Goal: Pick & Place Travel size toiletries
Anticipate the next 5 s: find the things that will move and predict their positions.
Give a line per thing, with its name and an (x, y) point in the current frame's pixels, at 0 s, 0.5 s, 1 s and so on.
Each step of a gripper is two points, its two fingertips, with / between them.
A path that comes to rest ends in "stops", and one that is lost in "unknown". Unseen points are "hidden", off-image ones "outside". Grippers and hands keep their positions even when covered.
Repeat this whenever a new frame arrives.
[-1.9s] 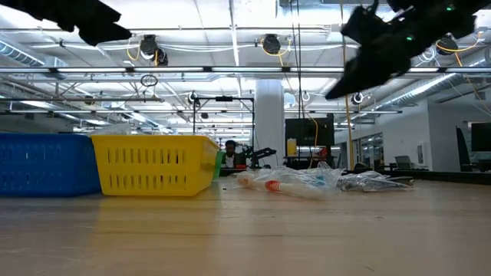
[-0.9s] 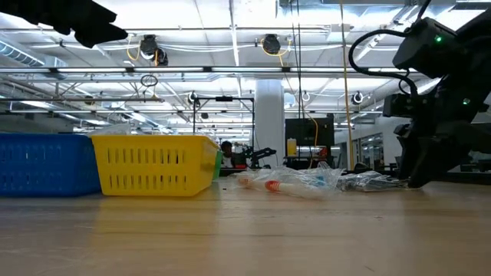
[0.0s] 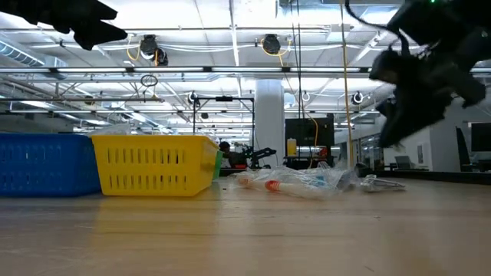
plastic-wrapped metal nail clipper: (384, 141) (315, 88) (296, 82) (293, 72) (290, 63) (289, 61) (289, 61) (285, 55) (236, 49) (161, 73) (87, 98)
robot's left gripper: (130, 36)/(120, 19) (151, 50)/(149, 28) (213, 52)/(217, 21) (266, 63)/(279, 44) (282, 56)/(295, 40) (282, 56)/(292, 44) (284, 56)/(287, 51) (282, 44)/(283, 44) (236, 38)/(236, 38) (198, 54)/(198, 54) (88, 92)/(88, 91)
robot's right gripper: (381, 138)/(379, 139) (313, 87)/(312, 87) (301, 87)/(301, 86) (293, 69)/(294, 68) (292, 65)/(293, 64) (292, 62)/(293, 62) (292, 63)/(293, 62) (294, 64)/(297, 63) (311, 40)/(315, 45) (317, 43)/(320, 48) (317, 44)/(321, 49)

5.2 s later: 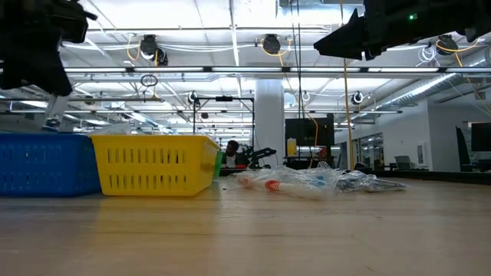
plastic-wrapped metal nail clipper: (58, 107) (49, 131) hidden hidden hidden hidden hidden hidden hidden hidden hidden
plastic-wrapped metal nail clipper: (368, 181) (368, 181) (368, 181) (368, 181) (368, 181) (368, 181) (370, 181) (371, 180) (363, 171) (350, 156) (337, 141)
robot's left gripper: (70, 97)/(70, 96) (49, 131)/(51, 129) (50, 137)/(52, 126) (100, 86)/(92, 66) (150, 29)/(147, 14) (162, 57)/(164, 49) (166, 67)/(168, 61) stops
robot's right gripper: (317, 44)/(320, 49) (317, 44)/(321, 49) (317, 46)/(321, 50) (328, 80)/(329, 82) (351, 152)/(357, 154) (373, 178)/(380, 176) (397, 160)/(408, 163) (388, 177)/(400, 177) (366, 176)/(375, 177) (380, 181)/(383, 181) (351, 162)/(351, 162)

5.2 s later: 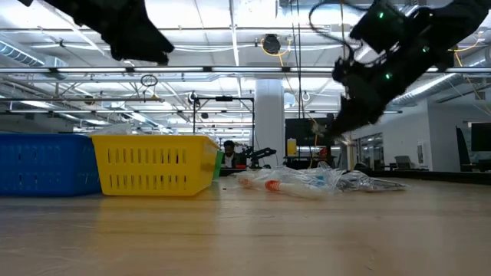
plastic-wrapped metal nail clipper: (331, 135) (293, 44) (284, 21) (285, 17) (285, 16) (285, 15) (277, 7) (224, 26) (128, 76) (19, 139) hidden
robot's left gripper: (171, 61)/(175, 51) (227, 38)/(232, 27) (274, 32)/(279, 15) (292, 23)/(299, 7) (294, 26)/(298, 14) (297, 23)/(297, 22) (290, 18)/(290, 18) (236, 40)/(236, 40) (126, 95)/(126, 95) (27, 141)/(28, 139) (38, 138)/(41, 134)
robot's right gripper: (327, 131)/(327, 131) (288, 39)/(288, 40) (280, 12)/(280, 14) (280, 6)/(280, 7) (281, 2)/(281, 3) (281, 1)/(281, 2) (281, 2)/(279, 10) (304, 24)/(303, 37) (326, 48)/(328, 56) (331, 49)/(335, 56) (331, 49)/(335, 56)

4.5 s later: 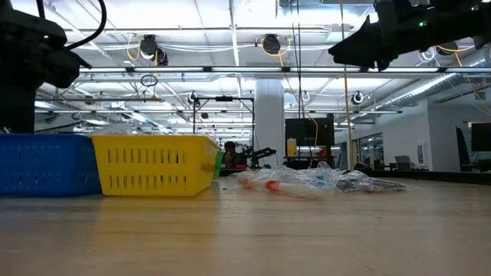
plastic-wrapped metal nail clipper: (384, 185) (384, 185) (384, 185) (384, 185) (384, 185) (386, 185) (383, 172) (328, 98) (295, 89) stops
robot's left gripper: (27, 141)/(28, 139) (38, 138)/(41, 134) (67, 125)/(67, 106) (114, 21)/outside (118, 19)/(107, 1) (127, 45)/(122, 29) (130, 49)/(126, 34) (135, 52)/(133, 37) (176, 53)/(177, 31) (241, 70)/(245, 46) (289, 86)/(297, 63)
robot's right gripper: (331, 49)/(335, 56) (331, 49)/(335, 56) (331, 49)/(335, 56) (342, 53)/(337, 63) (385, 163)/(372, 161) (392, 187)/(377, 184) (385, 181)/(382, 181) (320, 95)/(319, 95) (291, 88)/(292, 86) stops

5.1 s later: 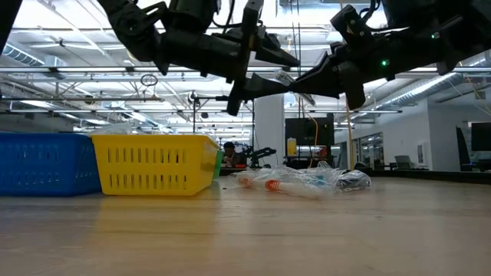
plastic-wrapped metal nail clipper: (295, 87) (295, 87) (296, 89) (248, 92) (191, 84) (121, 91) (72, 102) hidden hidden hidden hidden
robot's left gripper: (292, 86)/(299, 63) (291, 84)/(297, 69) (291, 81)/(293, 78) (254, 78)/(255, 76) (188, 61)/(189, 59) (115, 82)/(115, 80) (61, 96)/(58, 92) (61, 118)/(56, 108) (99, 99)/(83, 79) (146, 17)/outside (155, 53)/(151, 37)
robot's right gripper: (292, 87)/(292, 85) (292, 86)/(292, 85) (291, 87)/(293, 84) (309, 56)/(312, 63) (337, 57)/(338, 65) (358, 48)/(357, 59) (358, 49)/(357, 60) (358, 49)/(357, 60) (358, 51)/(357, 62) (347, 78)/(346, 86) (321, 144)/(317, 144)

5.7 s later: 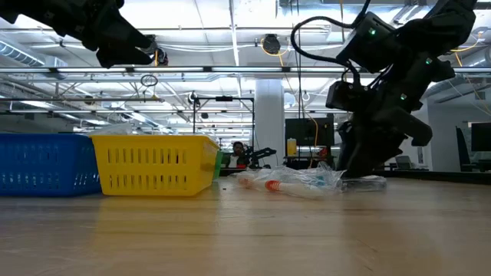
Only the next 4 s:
plastic-wrapped metal nail clipper: (349, 180) (349, 180) (350, 178) (334, 145) (294, 60) (278, 16) (278, 13) (278, 14) (276, 18)
robot's left gripper: (154, 61)/(152, 47) (154, 61)/(152, 47) (154, 61)/(153, 46) (156, 58)/(155, 42) (193, 59)/(195, 46) (229, 11)/outside (270, 2)/outside (281, 5)/outside outside
robot's right gripper: (345, 176)/(339, 174) (360, 183)/(353, 180) (364, 188)/(360, 186) (346, 149)/(345, 149) (292, 75)/(292, 75) (279, 15)/(279, 16) (279, 18)/(278, 19) (278, 21)/(278, 21) (278, 23)/(278, 25)

